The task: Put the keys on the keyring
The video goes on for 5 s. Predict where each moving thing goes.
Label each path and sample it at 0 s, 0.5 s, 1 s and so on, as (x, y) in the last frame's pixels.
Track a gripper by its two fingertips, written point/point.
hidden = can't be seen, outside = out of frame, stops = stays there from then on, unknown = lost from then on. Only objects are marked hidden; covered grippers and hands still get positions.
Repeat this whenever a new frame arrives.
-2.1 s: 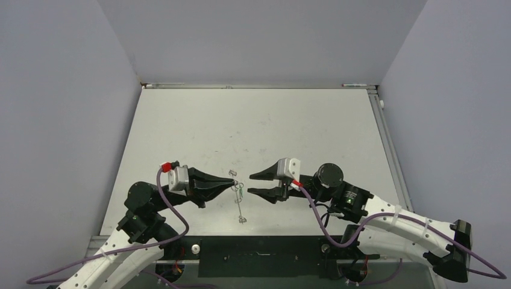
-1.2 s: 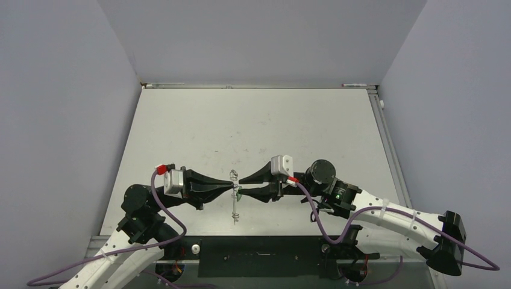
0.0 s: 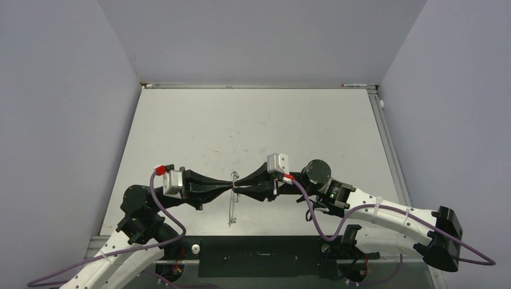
metal keyring plate with small rings: (233, 198) (232, 198) (235, 192) (248, 193) (253, 195) (257, 198) (254, 199) (255, 200) (250, 201) (253, 202) (263, 201)
key with green tag: (237, 195) (237, 196) (240, 190) (253, 190) (262, 192) (266, 194) (264, 195) (263, 196) (257, 196) (262, 215) (275, 236)
robot's left gripper: (232, 182)/(233, 184) (232, 182)/(232, 184) (230, 177)/(233, 188) (230, 175)/(233, 191) (246, 182)/(247, 192) (250, 185)/(251, 192) (253, 184)/(253, 189) (255, 187)/(255, 189) (252, 187)/(252, 188) (242, 182)/(242, 184) (235, 171)/(237, 173)
robot's right gripper: (234, 190)/(234, 183) (233, 188)/(233, 185) (236, 183)/(236, 180) (249, 183)/(249, 180) (256, 188)/(256, 185) (260, 190)/(260, 187) (259, 192)/(259, 189) (257, 191)/(257, 188) (258, 196)/(259, 175) (261, 186)/(264, 169) (281, 168)/(294, 166)

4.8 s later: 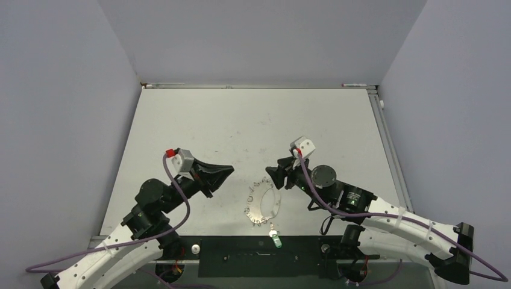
robot's left gripper: (233, 166)/(234, 168) (231, 180)/(244, 186) (239, 174)/(254, 178) (260, 175)/(268, 179) (246, 174)/(256, 179) (233, 178)/(245, 183) (235, 206)/(247, 212) (239, 217)/(248, 223) (243, 221)/(251, 225) (249, 222)/(255, 225) (252, 221)/(257, 224)
robot's right gripper: (267, 168)/(277, 160) (288, 179)/(304, 180) (283, 183)/(299, 184) (284, 184)/(299, 184) (272, 226)/(287, 220) (278, 235)/(289, 235) (276, 235)/(279, 236) (278, 226)/(280, 226) (281, 215)/(291, 216) stops

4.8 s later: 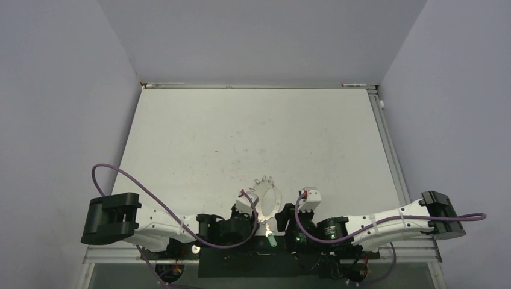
metal keyring plate with small rings: (265, 201) (265, 200) (265, 198) (238, 217) (240, 220) (250, 208) (254, 211) (225, 229) (222, 209) (229, 191) (220, 192)
robot's left gripper: (251, 221)/(259, 225) (255, 220)/(257, 221) (255, 211)/(257, 211) (242, 192)/(243, 193) (242, 196)/(243, 198) (244, 199)/(245, 200) (248, 204)/(249, 206) (226, 212)/(226, 214) (220, 189)/(221, 191) (216, 175)/(217, 176) (218, 172)/(220, 173)
robot's right gripper: (277, 215)/(289, 214) (276, 215)/(287, 213) (273, 204)/(284, 198) (258, 186)/(264, 176) (243, 200)/(243, 189) (245, 204)/(244, 193) (251, 203)/(250, 192) (254, 196)/(253, 187) (253, 178)/(260, 172) (266, 190)/(277, 187) (264, 201)/(274, 197)

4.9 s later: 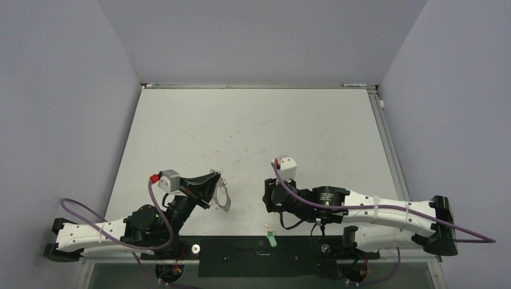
metal keyring plate with small rings: (220, 192) (220, 188) (225, 188) (226, 189) (227, 192) (227, 192) (231, 198) (241, 211) (250, 215) stops
key with green tag: (271, 236) hidden (271, 236) (271, 236) (271, 236) (271, 236) (267, 223) (262, 212) (256, 206) (252, 204) (252, 204)
robot's left gripper: (218, 172)/(219, 173) (216, 171)/(218, 172) (218, 173)/(219, 174) (219, 174)/(220, 175) (220, 175)/(222, 176) (222, 175)/(223, 176) (225, 180)/(226, 181) (240, 201)/(241, 202) (246, 204)/(247, 206) (247, 200)/(248, 201) (248, 199)/(248, 201)
robot's right gripper: (264, 199)/(274, 195) (260, 225)/(268, 221) (275, 232)/(284, 226) (272, 238)/(277, 232) (273, 235)/(278, 230) (271, 234)/(273, 232) (267, 219)/(268, 217) (264, 206)/(266, 204) (259, 206)/(260, 203) (254, 203)/(255, 201) (252, 203)/(253, 200)

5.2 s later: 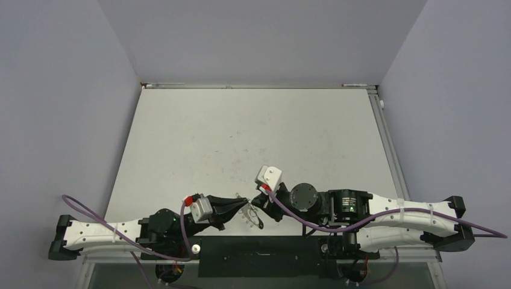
key with green tag: (252, 204) (249, 202) (248, 202) (247, 202) (246, 203) (244, 201) stops
robot's right gripper: (252, 202)/(253, 200) (251, 201)/(253, 199) (250, 200)/(251, 198) (249, 201)/(251, 199) (247, 204)/(248, 201) (244, 201)/(246, 198) (246, 195)/(247, 192) (245, 196)/(246, 194) (248, 193)/(249, 190) (245, 195)/(246, 193) (245, 191)/(246, 188)

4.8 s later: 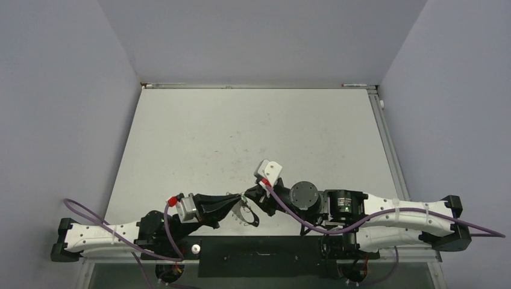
metal keyring plate with small rings: (244, 211) (244, 211) (243, 211) (242, 212) (241, 210) (244, 213) (246, 216) (249, 225) stops
key with green tag: (244, 197) (244, 199) (246, 198) (254, 192) hidden hidden (267, 196) hidden (267, 196) hidden hidden
robot's left gripper: (240, 195)/(241, 197) (240, 196)/(240, 197) (239, 199)/(240, 201) (238, 200)/(239, 201) (241, 196)/(241, 197) (239, 189)/(240, 190) (244, 198)/(244, 199) (251, 216)/(251, 218) (250, 214)/(251, 216) stops
robot's right gripper: (245, 192)/(247, 190) (243, 191)/(245, 189) (243, 190)/(244, 188) (250, 188)/(252, 186) (267, 173)/(269, 172) (268, 179)/(273, 176) (264, 176)/(279, 165) (251, 212)/(252, 199) (252, 217)/(252, 206) (248, 219)/(248, 208) (248, 215)/(247, 212)

